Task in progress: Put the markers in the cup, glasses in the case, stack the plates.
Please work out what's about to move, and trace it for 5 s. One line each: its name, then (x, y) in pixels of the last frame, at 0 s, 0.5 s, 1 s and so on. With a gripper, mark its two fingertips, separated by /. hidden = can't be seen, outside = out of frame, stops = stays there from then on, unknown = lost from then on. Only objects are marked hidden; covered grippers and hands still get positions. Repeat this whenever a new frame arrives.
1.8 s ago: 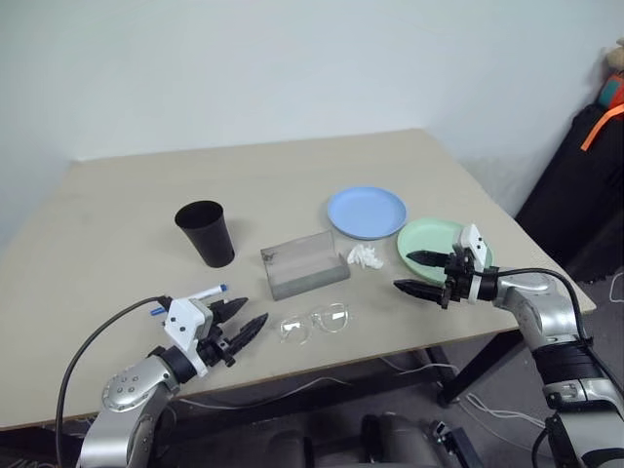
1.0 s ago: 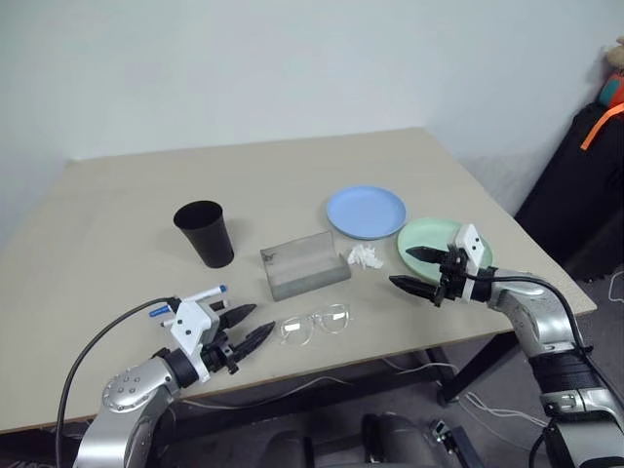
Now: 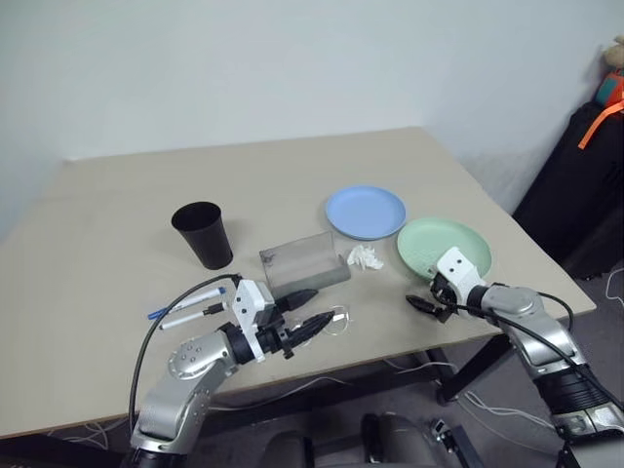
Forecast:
green plate: (445, 252) (446, 248) (465, 229) (434, 223) (404, 217) (378, 213) (377, 212) stops
left gripper: (319, 291)/(335, 312) (324, 289)/(341, 310) (325, 287)/(341, 307) (320, 284)/(337, 304) (316, 282)/(334, 302) (314, 279)/(331, 297) stops
right gripper: (430, 272)/(406, 297) (425, 273)/(420, 281) (434, 252)/(429, 258) (413, 236)/(408, 248) (393, 220)/(387, 237) (381, 222)/(376, 244) (374, 236)/(366, 256) (376, 240)/(368, 256) (395, 231)/(389, 242) (413, 223)/(410, 227) (402, 221)/(400, 225)

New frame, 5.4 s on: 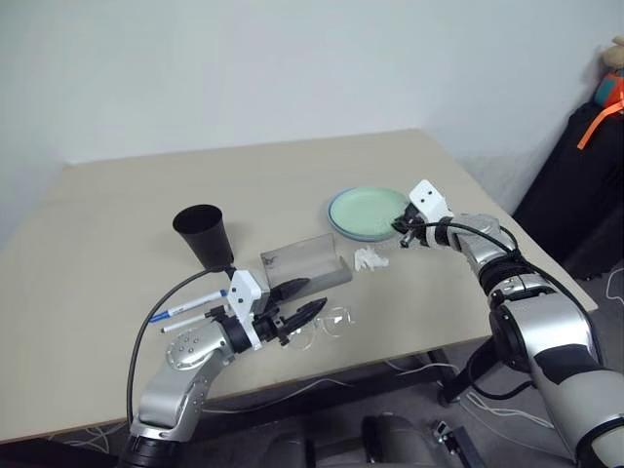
crumpled white tissue: (370, 258) (370, 258) (370, 258) (370, 257) (377, 224) (376, 215) (371, 225) stops
left gripper: (310, 280)/(327, 298) (310, 279)/(327, 297) (310, 278)/(328, 296) (310, 277)/(328, 295) (311, 276)/(328, 295) (309, 278)/(326, 297) (300, 277)/(317, 296) (303, 280)/(313, 301) (315, 289)/(315, 313) (321, 297)/(315, 322) (320, 301)/(315, 325)
right gripper: (394, 221)/(392, 225) (380, 236)/(373, 247) (373, 249)/(363, 262) (374, 257)/(370, 261) (381, 226)/(377, 230) (387, 198)/(375, 210) (383, 207)/(367, 225) (379, 228)/(364, 247) (376, 248)/(363, 269) (376, 257)/(363, 280) (378, 255)/(364, 278)

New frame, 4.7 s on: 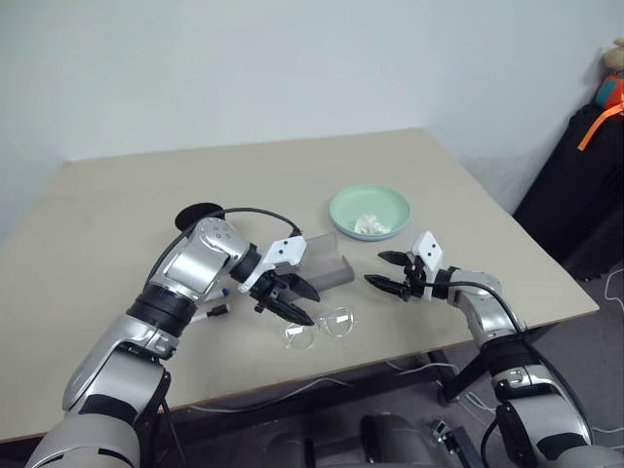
clear-framed glasses: (316, 326) (316, 326) (316, 326) (318, 326) (321, 326) (330, 316) (335, 280) (314, 254) (311, 263) (312, 271) (313, 274)
left gripper: (320, 300)/(314, 325) (321, 301)/(315, 326) (327, 313)/(323, 335) (325, 319)/(322, 331) (324, 319)/(323, 325) (330, 307)/(329, 312) (334, 271)/(333, 276) (316, 246)/(315, 250) (311, 254)/(310, 259) (314, 266)/(314, 270) (316, 270)/(315, 275)

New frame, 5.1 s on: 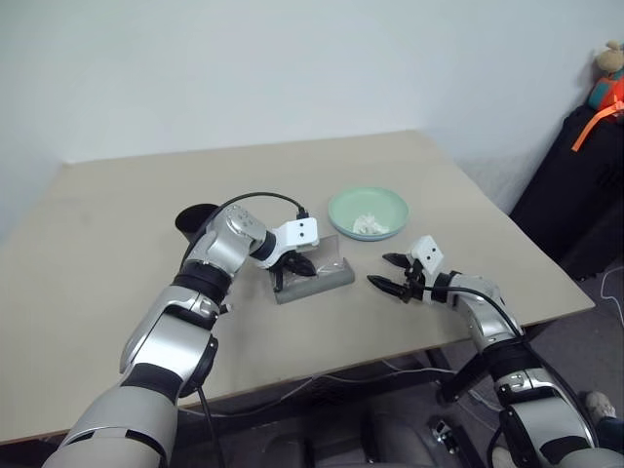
left gripper: (316, 270)/(315, 275) (316, 263)/(315, 268) (317, 261)/(316, 266) (315, 261)/(314, 266) (315, 263)/(314, 267) (316, 268)/(315, 273) (316, 268)/(315, 273) (316, 268)/(315, 273) (316, 265)/(316, 271) (316, 260)/(317, 267) (317, 255)/(318, 264)

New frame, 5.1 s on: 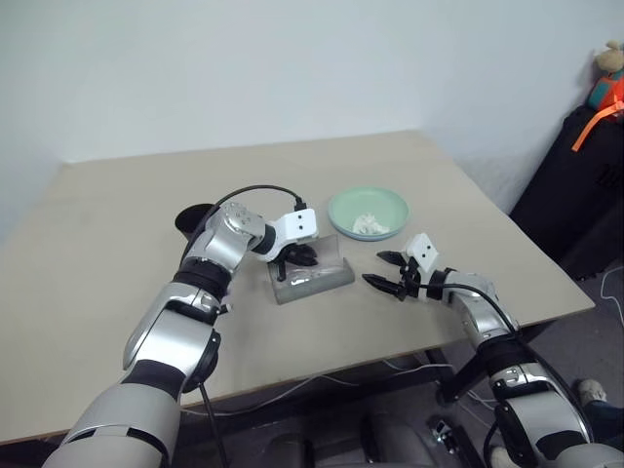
grey glasses case: (309, 269) (309, 269) (309, 269) (309, 269) (309, 269) (309, 269) (311, 269) (311, 272) (313, 281) stops
left gripper: (317, 254)/(318, 263) (323, 246)/(326, 266) (329, 236)/(334, 268) (329, 230)/(336, 257) (331, 236)/(332, 240) (326, 235)/(327, 239) (297, 233)/(298, 237) (300, 247)/(301, 251) (307, 259)/(308, 263) (282, 267)/(284, 280) (225, 286)/(229, 318)

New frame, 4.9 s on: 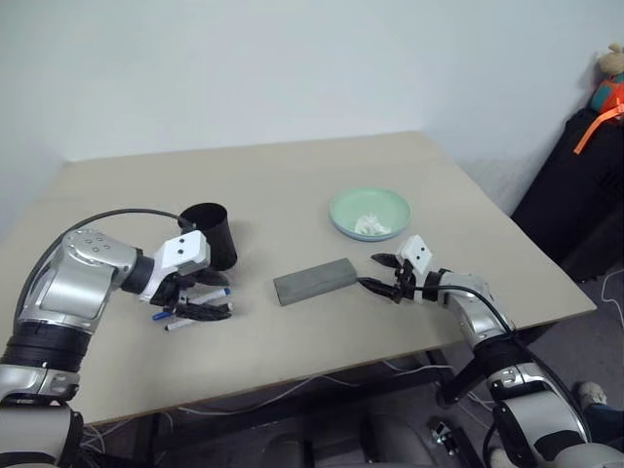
white marker with black cap: (198, 318) (198, 318) (198, 318) (198, 318) (199, 323) (210, 319) (216, 275) (219, 251) (213, 215) (196, 128) (196, 132)
left gripper: (229, 283)/(232, 314) (207, 297)/(215, 333) (212, 303)/(221, 336) (215, 301)/(224, 331) (217, 314)/(219, 320) (229, 307)/(231, 313) (232, 261)/(234, 267) (233, 235)/(235, 241) (223, 198)/(226, 204) (197, 107)/(203, 111) (197, 111)/(203, 115)

